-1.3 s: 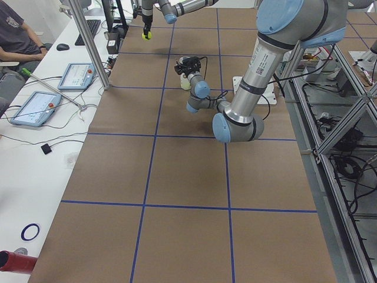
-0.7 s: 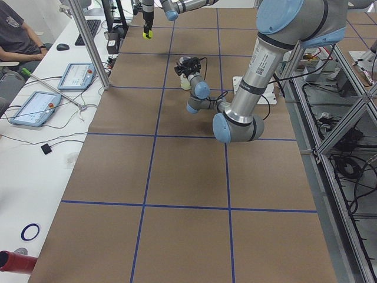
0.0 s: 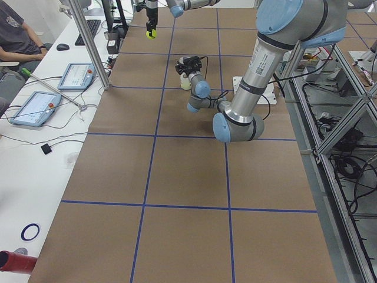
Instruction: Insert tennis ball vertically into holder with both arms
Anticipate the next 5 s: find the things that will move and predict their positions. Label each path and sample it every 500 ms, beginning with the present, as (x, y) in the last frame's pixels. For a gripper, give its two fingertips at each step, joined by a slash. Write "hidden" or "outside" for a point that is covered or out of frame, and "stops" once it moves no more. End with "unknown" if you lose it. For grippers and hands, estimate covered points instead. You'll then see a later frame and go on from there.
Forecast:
yellow tennis ball: (151, 34) (159, 36) (166, 38) (173, 42) (178, 46) (183, 51) (186, 57) (186, 65) (186, 72) (186, 77) hidden
robot's right gripper: (151, 37)/(154, 33) (156, 39)/(160, 35) (165, 40)/(169, 37) (174, 44)/(178, 42) (180, 51)/(185, 49) (184, 55)/(188, 52) (185, 56)/(189, 54) (184, 56)/(190, 53) (184, 56)/(190, 52) (183, 54)/(189, 50) (177, 48)/(183, 44)

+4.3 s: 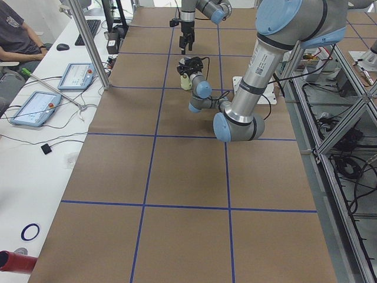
robot's left gripper: (180, 63)/(193, 59) (180, 61)/(193, 57) (175, 64)/(189, 60) (146, 86)/(159, 78) (133, 122)/(143, 110) (124, 141)/(132, 128) (125, 158)/(132, 141) (137, 177)/(143, 159) (148, 181)/(153, 162) (153, 186)/(157, 167) (160, 191)/(163, 171)
robot's right gripper: (184, 55)/(190, 51) (179, 50)/(186, 46) (173, 43)/(178, 39) (165, 35)/(169, 30) (157, 29)/(159, 23) (158, 25)/(159, 19) (160, 20)/(160, 15) (164, 15)/(164, 10) (170, 11)/(170, 6) (173, 12)/(173, 7) (174, 12)/(174, 8)

